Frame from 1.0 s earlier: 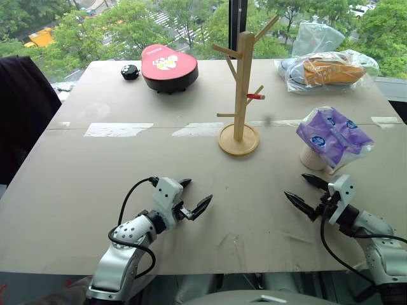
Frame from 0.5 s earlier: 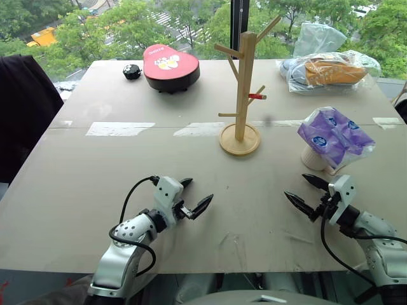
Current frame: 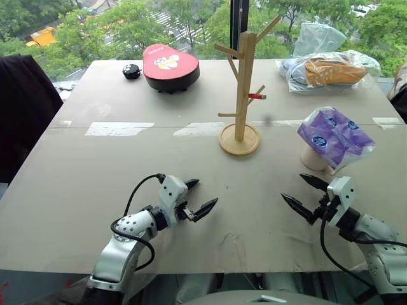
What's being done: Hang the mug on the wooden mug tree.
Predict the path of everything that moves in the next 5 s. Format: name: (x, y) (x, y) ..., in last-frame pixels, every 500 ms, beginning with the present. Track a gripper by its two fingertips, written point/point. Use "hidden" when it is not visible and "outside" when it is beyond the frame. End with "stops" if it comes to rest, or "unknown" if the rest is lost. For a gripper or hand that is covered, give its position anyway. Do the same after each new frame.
purple tissue pack: (336, 137) (336, 137) (337, 135) (337, 134) (355, 130) (389, 154) (388, 189) stops
pale pink mug: (325, 149) (325, 149) (325, 149) (325, 149) (325, 149) (325, 149) (325, 149) (325, 149) (324, 149) (315, 159) (275, 124)
left gripper: (200, 180)/(218, 198) (232, 149)/(247, 180) (237, 144)/(252, 178) (243, 140)/(256, 175) (249, 138)/(262, 175) (262, 144)/(271, 184) (263, 150)/(271, 188) (261, 147)/(270, 182) (258, 146)/(268, 181) (253, 140)/(266, 172) (213, 119)/(236, 139)
right gripper: (300, 174)/(281, 193) (300, 121)/(273, 154) (306, 128)/(290, 149) (313, 135)/(307, 144) (333, 134)/(331, 138) (381, 144)/(379, 149) (372, 166)/(369, 170) (324, 177)/(322, 177) (333, 165)/(325, 166) (331, 158)/(327, 161) (285, 103)/(283, 108)

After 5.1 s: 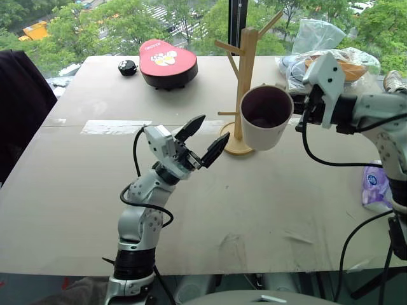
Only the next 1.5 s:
pale pink mug: (266, 117) (256, 116) (246, 117) (243, 117)
right gripper: (275, 92)/(274, 97) (272, 86)/(266, 100) (269, 80)/(258, 106) (269, 77)/(255, 107)

